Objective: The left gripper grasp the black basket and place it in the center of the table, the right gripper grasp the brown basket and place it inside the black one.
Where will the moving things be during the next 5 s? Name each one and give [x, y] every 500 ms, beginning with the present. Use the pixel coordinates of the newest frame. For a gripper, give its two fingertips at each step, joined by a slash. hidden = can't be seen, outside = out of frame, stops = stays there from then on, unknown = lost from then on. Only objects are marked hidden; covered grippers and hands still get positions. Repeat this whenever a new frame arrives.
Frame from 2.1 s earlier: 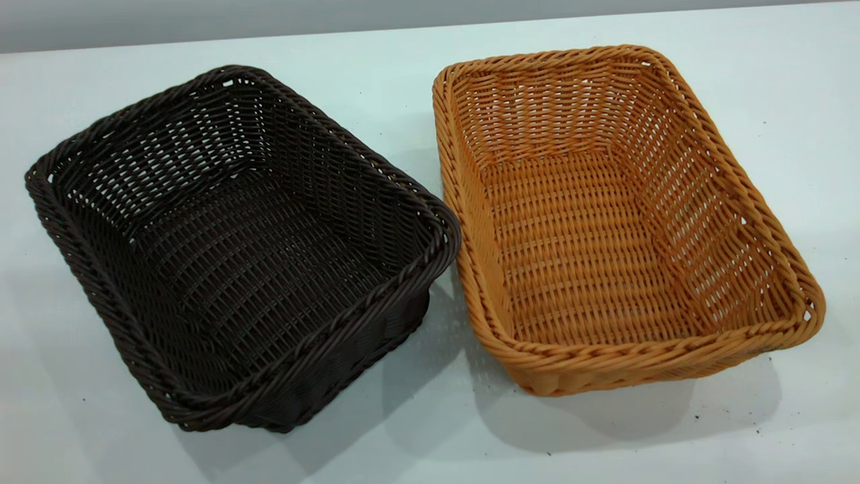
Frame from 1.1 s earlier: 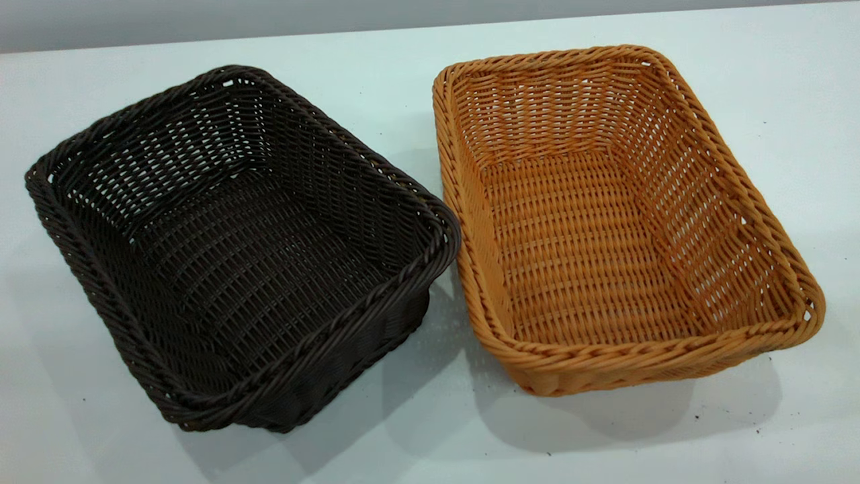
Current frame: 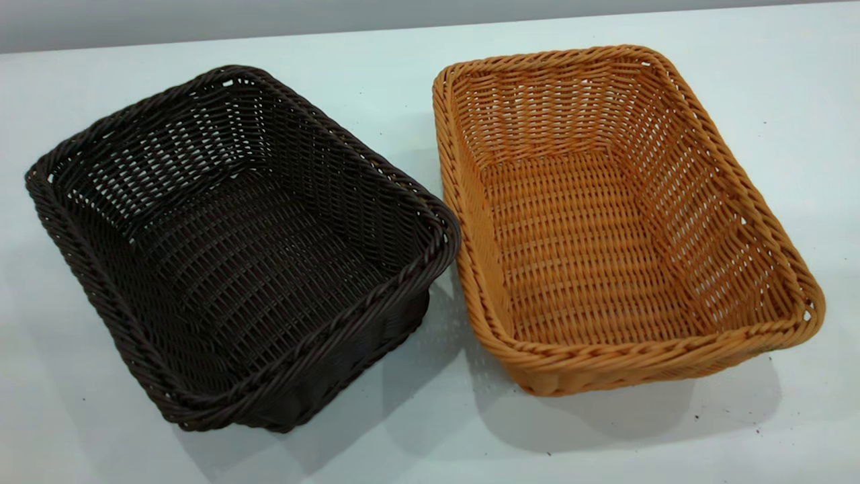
right gripper: outside outside outside outside outside outside outside outside [787, 120]/[859, 175] [718, 215]/[821, 280] [649, 304]/[777, 378]

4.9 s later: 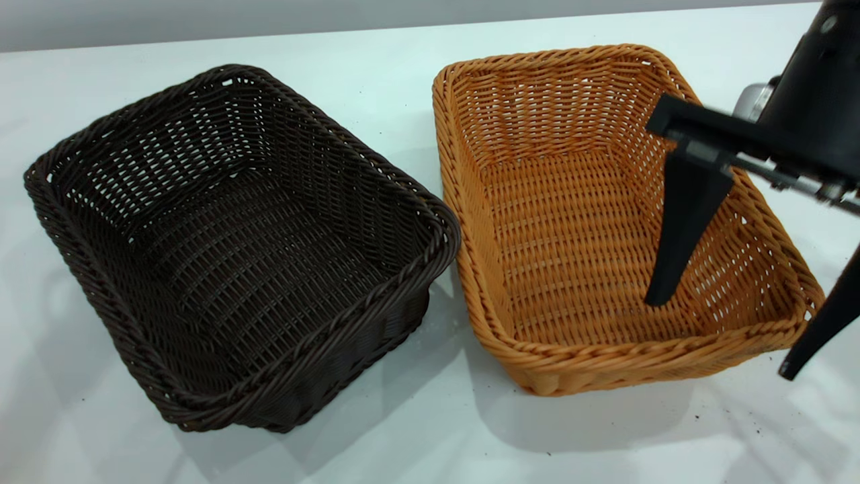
black wicker basket: [243, 247] [243, 247] [243, 247] [243, 247] [243, 247] [243, 247] [239, 247] [217, 247] stops
brown wicker basket: [611, 222] [611, 222] [611, 222] [613, 223] [584, 202] [530, 164] [492, 145] [477, 111] [539, 45] [595, 10] [632, 0]
right gripper: [654, 302]/[785, 376] [634, 308]/[746, 378] [642, 313]/[738, 372] [641, 332]/[736, 390] [625, 303]/[708, 354] [602, 231]/[667, 271] [608, 194]/[641, 220] [619, 147]/[644, 160] [686, 53]/[715, 57] outside outside

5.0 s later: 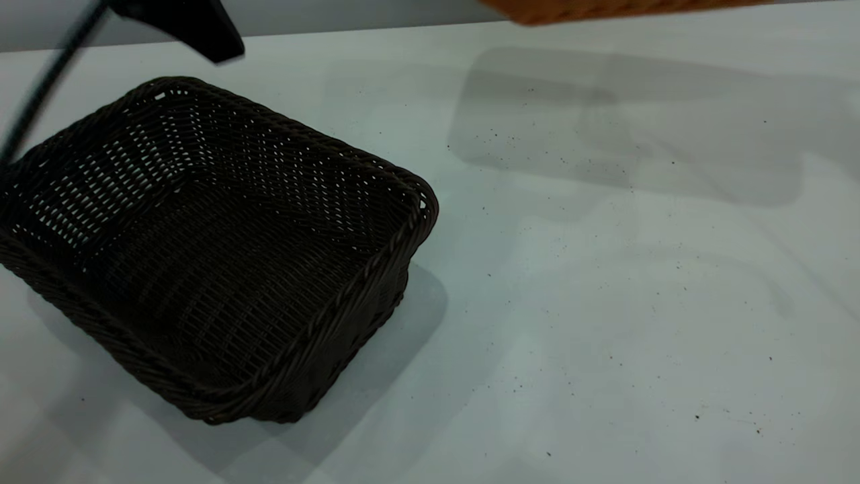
black wicker basket: [211, 247] [211, 247] [211, 247] [211, 247] [216, 259] [260, 270] [321, 277] [340, 279] [338, 276] [336, 273] [335, 270]
left gripper: [226, 58]/[234, 34] [204, 109]/[248, 64] [218, 134]/[262, 86] [231, 150]/[274, 113] [242, 164]/[268, 138] [270, 175]/[284, 152] [305, 186]/[313, 161] [317, 190]/[324, 163] [319, 167]/[326, 134] [323, 132]/[330, 89] [325, 108]/[332, 58]

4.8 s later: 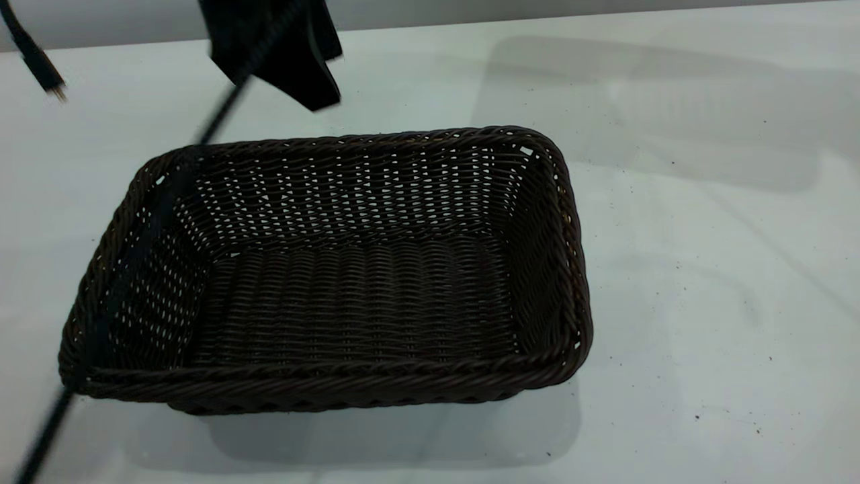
brown wicker basket: hidden hidden hidden [476, 14] [360, 68] [339, 133] [317, 166] [306, 187] [310, 206] [320, 217] [320, 225]
right gripper: outside outside outside outside outside [563, 67]/[622, 42] [548, 90]/[604, 66] [532, 119]/[585, 97] [521, 133]/[575, 119] [527, 134]/[600, 137] [543, 138]/[634, 153]

